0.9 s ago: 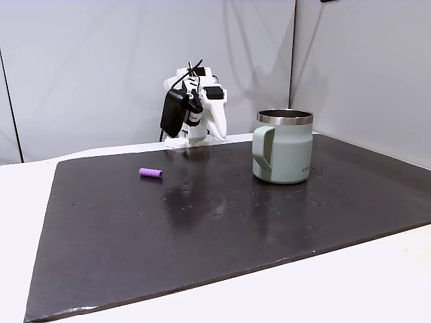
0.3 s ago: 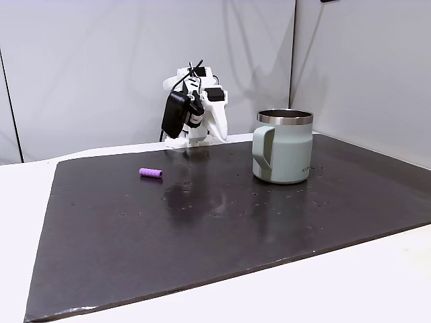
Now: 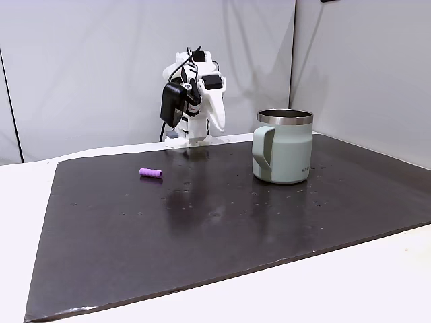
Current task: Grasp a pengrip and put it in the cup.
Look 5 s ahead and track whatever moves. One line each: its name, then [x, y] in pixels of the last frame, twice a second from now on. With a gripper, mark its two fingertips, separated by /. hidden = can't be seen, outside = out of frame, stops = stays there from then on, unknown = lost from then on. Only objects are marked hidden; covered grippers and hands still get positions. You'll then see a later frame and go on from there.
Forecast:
purple pen grip: [151, 173] [151, 173] [151, 173] [151, 173] [151, 173] [151, 173] [154, 171] [163, 157] [198, 119] [243, 102] [279, 88]
white robot gripper: [223, 131]/[221, 130] [193, 138]/[193, 137] [170, 149]/[170, 147] [161, 160]/[164, 156] [152, 170]/[158, 165] [146, 179]/[153, 172] [151, 176]/[155, 170] [162, 160]/[164, 156] [198, 122]/[197, 119] [244, 104]/[241, 102] [283, 89]/[276, 90]

